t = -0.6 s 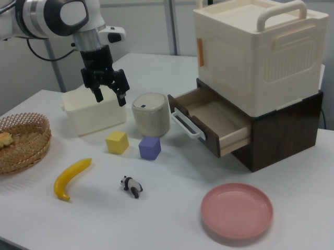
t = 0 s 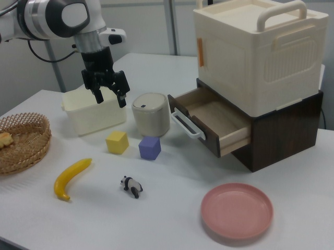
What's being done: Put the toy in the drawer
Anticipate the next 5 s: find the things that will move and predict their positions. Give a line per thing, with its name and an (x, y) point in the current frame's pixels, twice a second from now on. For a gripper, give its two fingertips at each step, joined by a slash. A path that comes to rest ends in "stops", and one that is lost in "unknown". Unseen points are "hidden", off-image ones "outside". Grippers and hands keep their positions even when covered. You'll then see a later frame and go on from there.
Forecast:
panda toy: (131, 186) (131, 186) (131, 186) (131, 186) (131, 186) (131, 186) (131, 186) (131, 186) (131, 186) (131, 186) (136, 171)
gripper: (123, 106)/(102, 103) (123, 106)/(102, 103) (123, 107)/(103, 103) (125, 106)/(101, 104) (130, 106)/(101, 110) (126, 117)/(96, 122) (121, 129)/(92, 138) (128, 149)/(104, 163) (138, 168)/(115, 182) (143, 179)/(126, 191) (143, 184)/(134, 190)

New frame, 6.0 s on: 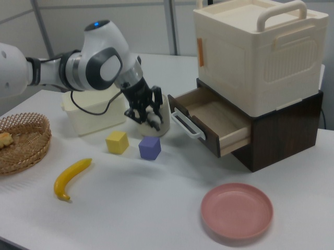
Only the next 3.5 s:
panda toy: (151, 119) (169, 114) (187, 109) (204, 104) stops
gripper: (160, 119)/(152, 126) (176, 93)/(169, 101) (204, 88)/(195, 100) (208, 81)/(195, 99) (197, 74)/(182, 89) (166, 83)/(147, 90) (138, 101)/(117, 101) (123, 103)/(100, 100)

